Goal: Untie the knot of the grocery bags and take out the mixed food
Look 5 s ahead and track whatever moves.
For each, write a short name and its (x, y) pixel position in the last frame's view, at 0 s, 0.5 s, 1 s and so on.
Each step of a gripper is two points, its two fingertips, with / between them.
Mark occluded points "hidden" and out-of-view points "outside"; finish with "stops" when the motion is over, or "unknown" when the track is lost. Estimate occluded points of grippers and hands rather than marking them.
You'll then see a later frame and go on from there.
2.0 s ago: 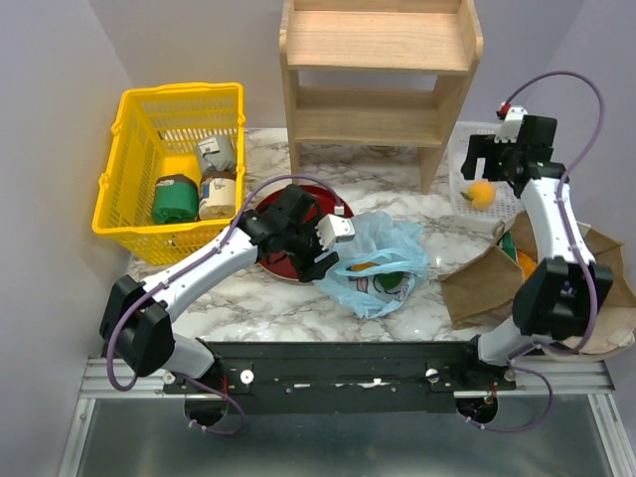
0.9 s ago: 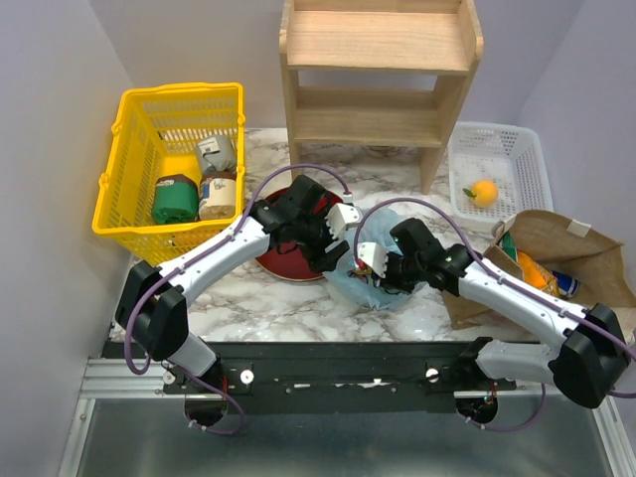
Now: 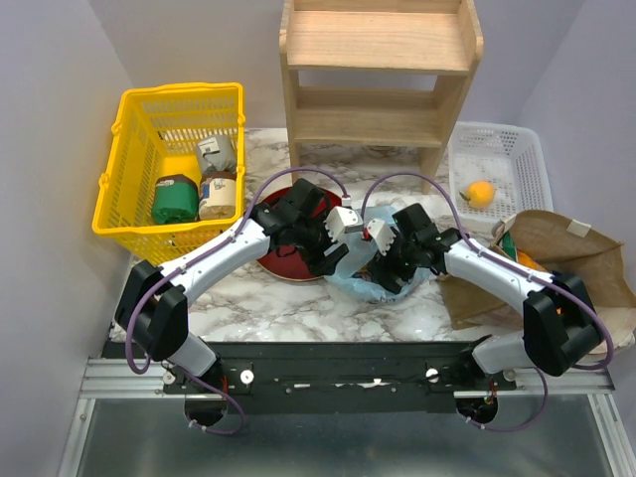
green lime: hidden (383, 278) (384, 280) (381, 278) (379, 277) (374, 275) (377, 262) (402, 219) (460, 161) (481, 163) (475, 170)
robot's right gripper: (381, 287)/(394, 264) (395, 259)/(397, 254) (388, 272)/(390, 261) (387, 307)/(387, 284) (384, 278)/(387, 259) (380, 290)/(381, 265) (380, 281)/(380, 269) (401, 226)/(408, 207) (461, 155)/(478, 151) (472, 163)/(491, 167) (456, 161)/(485, 159)

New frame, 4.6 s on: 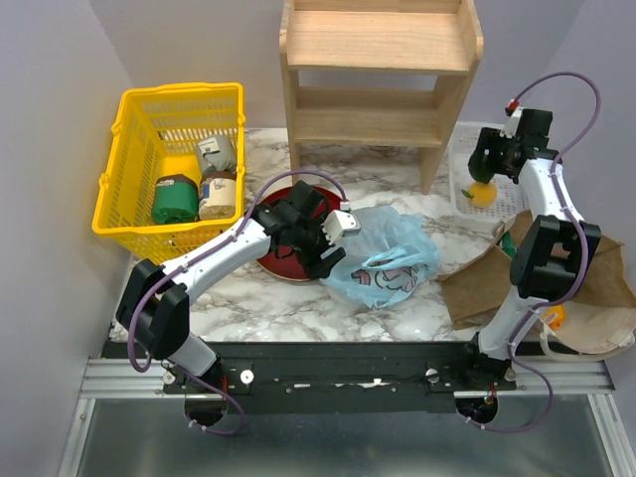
bunch of brown longans: hidden hidden hidden hidden hidden hidden (396, 260) (396, 260) (396, 260) (395, 255) (392, 247)
robot's left gripper: (320, 253)/(329, 277) (320, 253)/(329, 277) (336, 241)/(345, 262) (361, 233)/(361, 233) (363, 236)/(363, 236) (361, 237)/(361, 237) (352, 242)/(354, 252) (362, 215)/(368, 247) (387, 213)/(395, 243) (406, 213)/(406, 213) (406, 187)/(406, 187)
robot's right gripper: (468, 163)/(494, 168) (448, 170)/(477, 162) (401, 261)/(403, 251) (416, 242)/(416, 242) (404, 249)/(406, 241) (421, 290)/(421, 290) (429, 234)/(429, 234) (427, 231)/(427, 231) (428, 227)/(428, 227) (433, 222)/(433, 222) (395, 270)/(395, 270)

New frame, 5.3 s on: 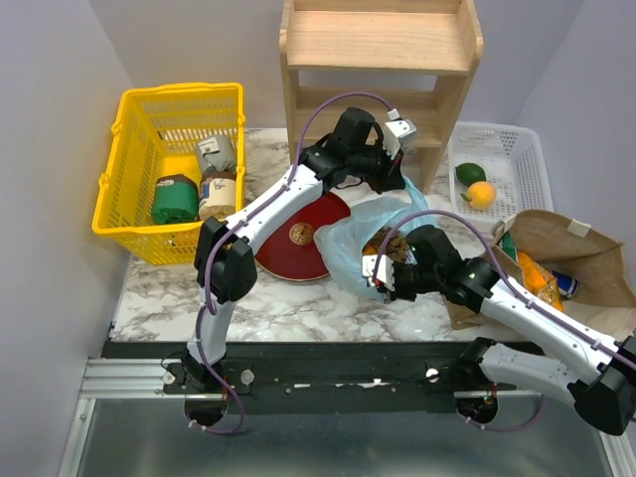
bunch of brown longans: (392, 245) (383, 245) hidden (385, 232) (392, 240) (410, 211) (467, 177) (508, 152) (505, 157) (508, 172) (508, 172)
robot's left gripper: (405, 185)/(405, 185) (399, 175)/(399, 175) (389, 180)/(390, 181) (379, 176)/(380, 177) (370, 171)/(384, 187) (354, 156)/(373, 179) (342, 168)/(361, 194) (339, 170)/(358, 196) (340, 174)/(359, 201) (340, 187)/(357, 213) (338, 225)/(354, 250)
robot's right gripper: (377, 290)/(377, 290) (389, 267)/(394, 253) (382, 256)/(388, 234) (388, 233)/(388, 231) (406, 255)/(406, 253) (421, 200)/(422, 198) (498, 123)/(500, 122) (519, 122)/(521, 123) (506, 119)/(537, 132) (431, 165)/(454, 151) (392, 271)/(398, 258)

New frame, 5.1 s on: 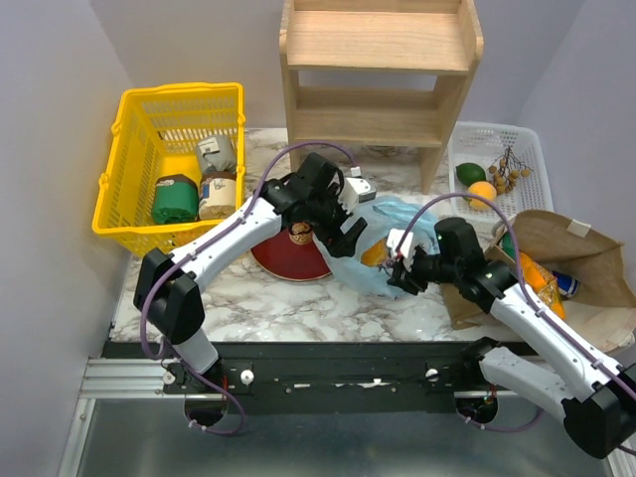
light blue plastic bag: (379, 246) (376, 252) (375, 249) (371, 248) (371, 246) (390, 244) (421, 241) (418, 262) (408, 256) stops
orange ring-shaped bread: (374, 254) (369, 263) (365, 260) (364, 260) (365, 258) (380, 266) (404, 280) (418, 179) (387, 155) (308, 177) (307, 207)
robot's left gripper: (337, 228)/(353, 253) (326, 263)/(326, 263) (330, 252)/(330, 252) (330, 247)/(330, 247) (329, 249)/(329, 249) (338, 236)/(338, 236) (373, 218)/(373, 218) (375, 240)/(375, 240) (329, 214)/(344, 243) (259, 192)/(286, 217) (246, 194)/(275, 219)
robot's right gripper: (387, 282)/(390, 268) (386, 284)/(390, 270) (379, 273)/(380, 267) (369, 276)/(369, 248) (362, 259)/(362, 256) (388, 248)/(388, 248) (414, 296)/(414, 296) (409, 205)/(409, 205) (379, 176)/(379, 176) (302, 186)/(302, 186) (303, 209)/(303, 209)

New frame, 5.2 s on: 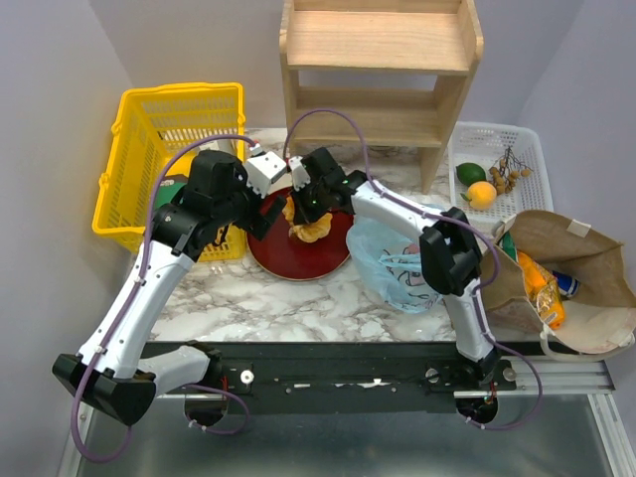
light blue plastic bag: (408, 256) (408, 256) (408, 256) (408, 256) (408, 256) (408, 256) (398, 247) (367, 217) (337, 153) (352, 157) (358, 155)
brown tote bag: (545, 283) (545, 283) (545, 283) (545, 283) (545, 283) (545, 283) (542, 283) (521, 280) (431, 271) stops
orange snack packet: (540, 288) hidden hidden hidden (540, 288) hidden hidden (514, 289) (431, 284) stops
green snack packet: (509, 253) hidden hidden hidden hidden hidden hidden (486, 270) (395, 263) stops
blue and silver drink can: (556, 281) hidden hidden hidden hidden (556, 281) hidden hidden (457, 274) stops
robot's left gripper: (247, 194)/(275, 219) (252, 195)/(279, 220) (259, 182)/(287, 206) (286, 158)/(311, 187) (356, 209)/(369, 238) (361, 217)/(372, 241) (365, 244)/(365, 244) (336, 186)/(336, 186) (300, 139)/(300, 139) (327, 137)/(327, 137) (363, 154)/(363, 154)
robot's right gripper: (296, 222)/(296, 222) (292, 224)/(292, 224) (279, 224)/(297, 203) (376, 193)/(403, 159) (477, 256)/(514, 231) (513, 292)/(551, 270) (499, 281)/(518, 269) (445, 275)/(445, 275) (375, 258)/(376, 245) (406, 225)/(419, 186) (372, 169)/(386, 146)

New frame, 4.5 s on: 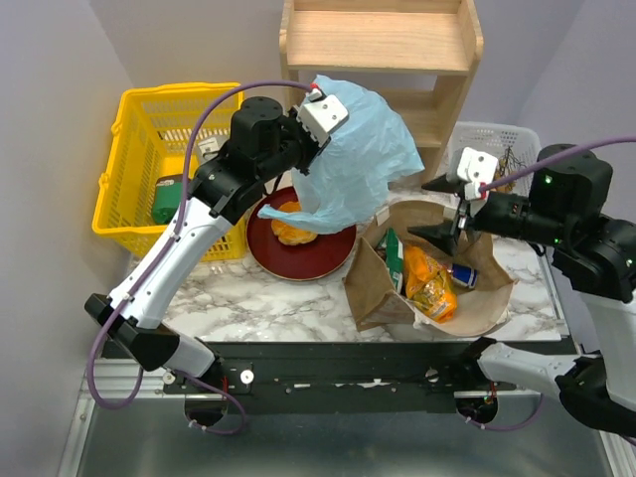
light blue plastic bag: (352, 157) (358, 155) (421, 147) (532, 193) (561, 267) (565, 282) (568, 283) (571, 283) stops
orange snack packet: (429, 283) (429, 283) (429, 283) (429, 283) (429, 283) (429, 283) (429, 283) (430, 282) (430, 278) (431, 275) (438, 240)
robot's left gripper: (327, 137)/(327, 137) (363, 154)/(363, 154) (347, 121)/(372, 157) (348, 123)/(373, 157) (351, 126)/(376, 159) (362, 158)/(380, 191) (383, 195)/(393, 226) (386, 222)/(388, 229) (385, 229)/(385, 229) (383, 231)/(383, 231) (363, 193)/(376, 227)
robot's right gripper: (406, 225)/(419, 185) (372, 169)/(386, 146) (462, 132)/(462, 132) (582, 204)/(582, 204) (537, 287)/(556, 285) (505, 219)/(551, 209) (467, 254)/(491, 233) (443, 220)/(461, 202) (419, 288)/(430, 258) (422, 265)/(422, 265) (456, 230)/(456, 230)

